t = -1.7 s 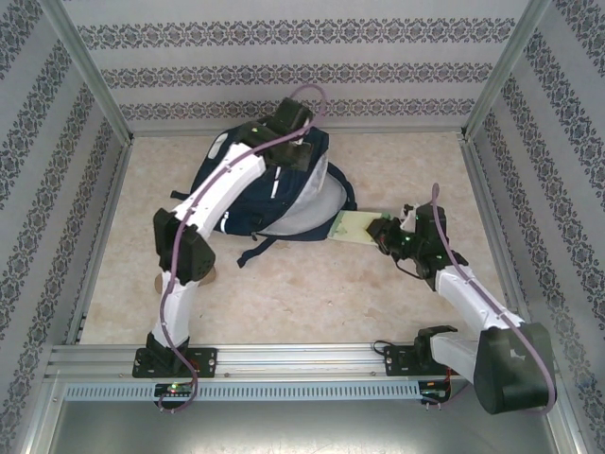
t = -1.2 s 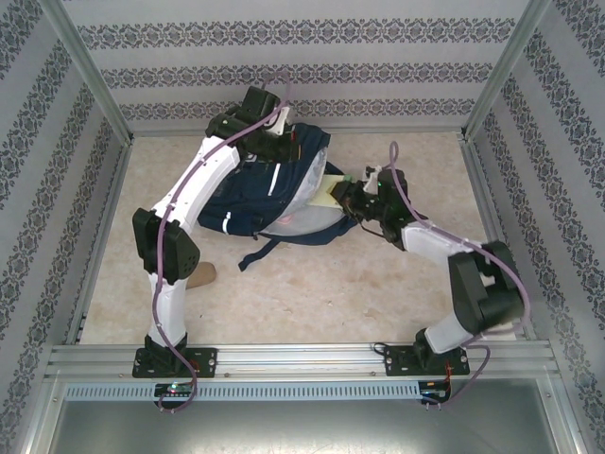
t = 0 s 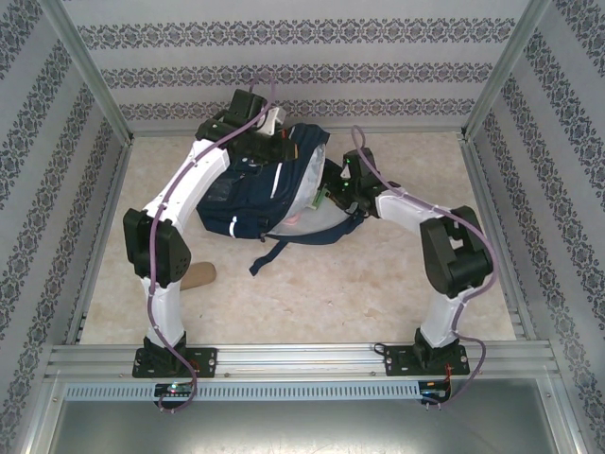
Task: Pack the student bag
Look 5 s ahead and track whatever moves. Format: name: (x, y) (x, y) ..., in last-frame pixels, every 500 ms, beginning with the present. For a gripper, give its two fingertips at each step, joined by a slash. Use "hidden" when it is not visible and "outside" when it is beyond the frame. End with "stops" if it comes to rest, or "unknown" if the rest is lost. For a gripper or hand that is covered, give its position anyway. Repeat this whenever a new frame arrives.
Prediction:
navy blue backpack: (275, 186) (276, 191) (276, 192) (276, 191) (277, 191) (283, 190) (309, 200) (322, 205) stops
pale green notebook: (305, 193) (315, 200) (321, 205) hidden hidden hidden hidden hidden hidden hidden hidden
robot's left gripper: (295, 155)/(295, 155) (296, 161)/(296, 161) (285, 175)/(293, 173) (203, 218)/(224, 208) (184, 255)/(201, 235) (210, 224)/(219, 213) (248, 179)/(258, 171) (273, 174)/(288, 165) (204, 206)/(223, 189) (192, 256)/(211, 236) (191, 272)/(208, 249)
robot's right gripper: (311, 180)/(327, 194) (325, 190)/(343, 201) (328, 190)/(345, 201) (311, 191)/(327, 200) (298, 183)/(323, 192) (302, 197)/(329, 198) (291, 235)/(320, 234) (253, 226)/(280, 228) (262, 215)/(289, 210) (273, 236)/(289, 224) (285, 227)/(285, 227)

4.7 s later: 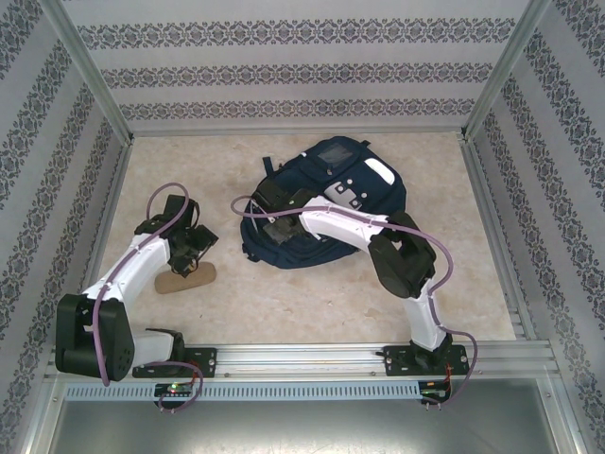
pale green notebook: hidden hidden hidden (278, 227) (280, 228) (283, 230) (288, 229) (287, 230) (292, 234) (305, 243) (315, 247)
brown glasses case: (185, 277) (185, 277) (184, 278) (183, 280) (184, 275) (185, 266) (252, 222) (259, 211) (263, 216) (274, 227) (283, 232)
robot's left gripper: (192, 265)/(211, 244) (188, 275)/(205, 252) (185, 289)/(200, 260) (183, 290)/(195, 260) (186, 293)/(194, 275) (188, 272)/(193, 262) (251, 227)/(259, 219) (256, 213)/(266, 210) (259, 214)/(269, 212) (281, 237)/(290, 233) (275, 237)/(297, 228)
robot's right gripper: (279, 233)/(290, 224) (285, 225)/(285, 225) (287, 213)/(288, 213) (288, 217)/(289, 217) (290, 217)/(291, 217) (303, 197)/(304, 196) (311, 189)/(311, 189) (312, 192)/(312, 192) (311, 195)/(312, 195) stops

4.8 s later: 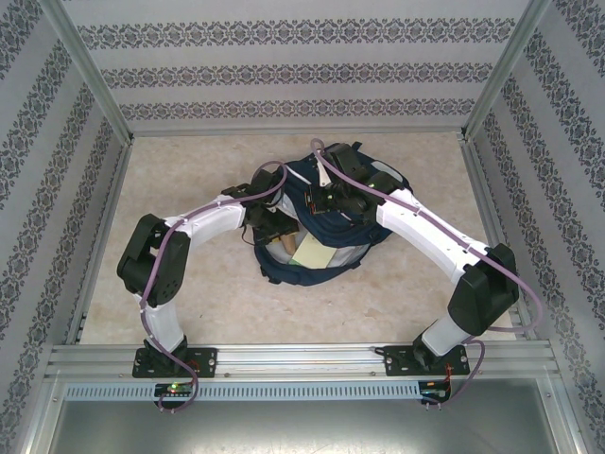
navy blue backpack: (328, 216) (328, 216) (327, 216) (326, 217) (325, 218) (324, 217) (317, 213) (308, 206) stops
robot's left gripper: (281, 238)/(295, 233) (264, 231)/(285, 223) (263, 240)/(275, 235) (226, 236)/(241, 229) (240, 202)/(260, 195) (273, 196)/(283, 194) (266, 221)/(270, 220) (301, 241)/(313, 238) (258, 244)/(275, 238) (252, 251)/(267, 240) (266, 242)/(267, 242)
robot's right gripper: (311, 199)/(311, 199) (310, 197)/(310, 197) (308, 198)/(309, 198) (290, 230)/(291, 229) (296, 241)/(309, 239) (309, 254)/(321, 254) (327, 241)/(340, 242) (344, 198)/(357, 199) (326, 201)/(343, 201) (297, 242)/(314, 238) (285, 266)/(300, 261)

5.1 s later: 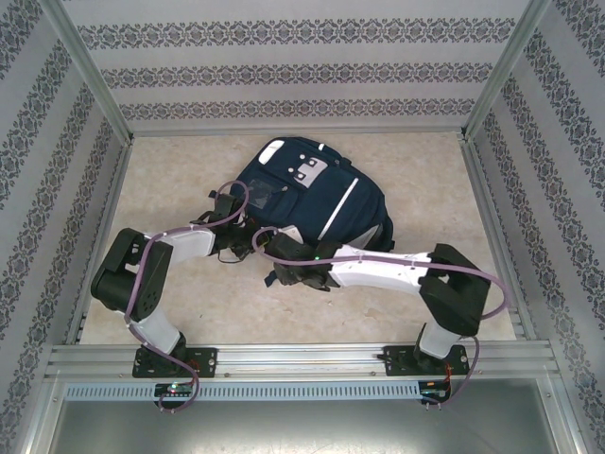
navy blue backpack: (309, 205) (309, 205) (309, 203) (310, 202) (311, 201) (312, 200) (314, 196) (316, 194) stops
robot's left gripper: (266, 242)/(267, 241) (266, 242)/(267, 242) (267, 240)/(267, 240) (266, 237)/(267, 237) (260, 234)/(260, 234) (267, 236)/(267, 236) (281, 240)/(281, 240) stops
robot's right gripper: (283, 268)/(296, 264) (278, 266)/(288, 262) (281, 264)/(289, 260) (289, 257)/(290, 257) (320, 264)/(320, 264) (332, 253)/(333, 253) (324, 251)/(331, 250) (294, 253)/(306, 254) (291, 250)/(301, 253) (297, 249)/(298, 250) (301, 249)/(302, 249)

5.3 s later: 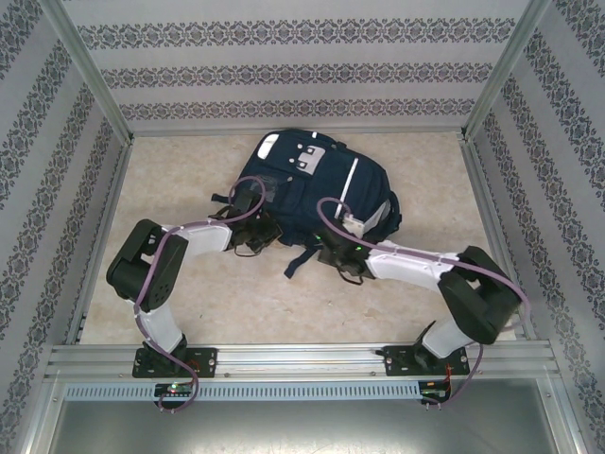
navy blue backpack: (316, 191) (308, 193) (308, 193) (308, 193) (308, 193) (308, 193) (308, 193) (308, 193) (302, 191) (286, 190) (285, 191)
robot's left gripper: (278, 235)/(278, 235) (267, 231)/(268, 231) (269, 231)/(270, 231) (269, 231)/(270, 231) (270, 231)/(270, 231) (270, 231)/(270, 231) (270, 231)/(270, 231) (269, 231)/(270, 230) (257, 225)/(257, 225) (228, 215)/(236, 206) (286, 232)/(295, 223)
robot's right gripper: (333, 252)/(334, 252) (342, 254)/(348, 255) (292, 247)/(300, 245) (290, 251)/(298, 248) (291, 251)/(298, 249) (291, 254)/(299, 252) (294, 253)/(296, 252) (303, 254)/(305, 254) (350, 250)/(351, 250) (346, 245)/(347, 245) (339, 245)/(340, 244)

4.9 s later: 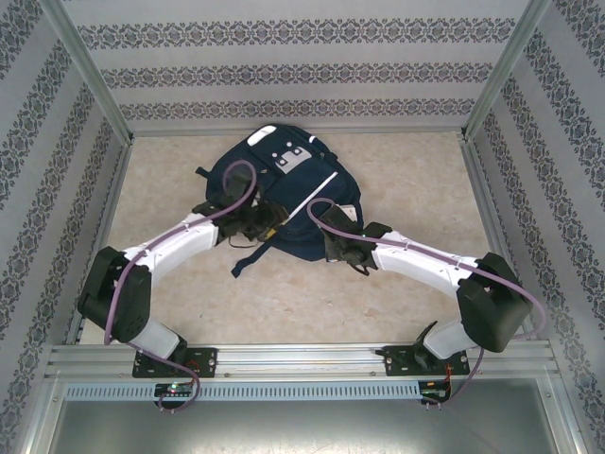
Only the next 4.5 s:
navy blue backpack: (285, 191) (285, 191) (280, 194) (275, 197) (271, 199) (269, 200) (267, 199) (266, 199) (275, 199) (305, 201)
robot's left gripper: (275, 228)/(285, 219) (302, 247)/(310, 236) (305, 255)/(313, 244) (283, 246)/(283, 246) (215, 239)/(216, 238) (255, 255)/(264, 243) (275, 253)/(276, 253) (251, 245)/(251, 245) (219, 242)/(220, 242) (274, 234)/(275, 233)
robot's right gripper: (340, 245)/(341, 245) (338, 246)/(339, 246) (337, 247)/(338, 247) (341, 242)/(343, 242) (320, 243)/(321, 243) (317, 244)/(318, 244) (317, 244)/(318, 244) (325, 227)/(326, 227) (341, 202)/(341, 202) (370, 197)/(371, 197)

